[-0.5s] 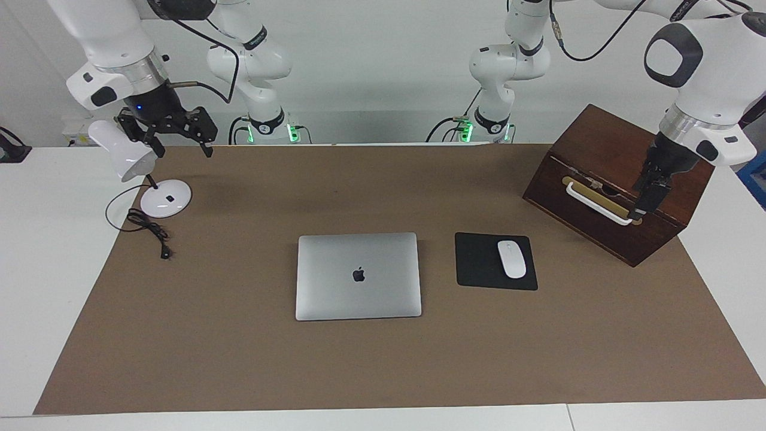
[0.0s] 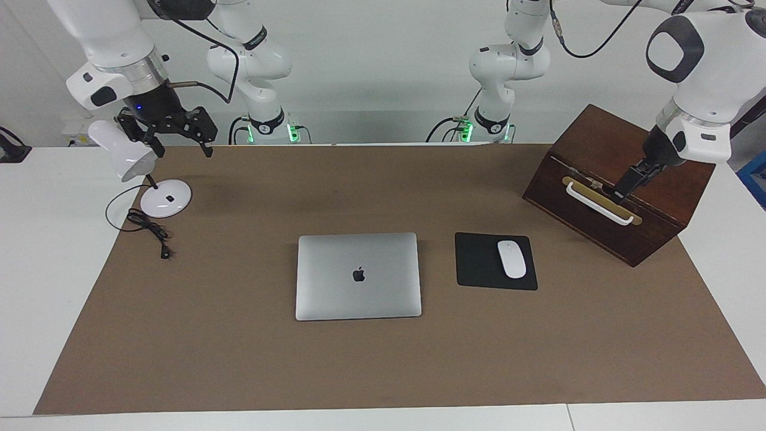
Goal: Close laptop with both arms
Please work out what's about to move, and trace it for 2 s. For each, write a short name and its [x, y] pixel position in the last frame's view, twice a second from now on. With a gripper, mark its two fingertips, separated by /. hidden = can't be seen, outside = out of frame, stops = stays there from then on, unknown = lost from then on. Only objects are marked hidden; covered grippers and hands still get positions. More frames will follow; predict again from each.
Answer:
robot's left gripper: [618, 200]/[642, 182] [595, 175]/[629, 166] [596, 170]/[632, 162] stops

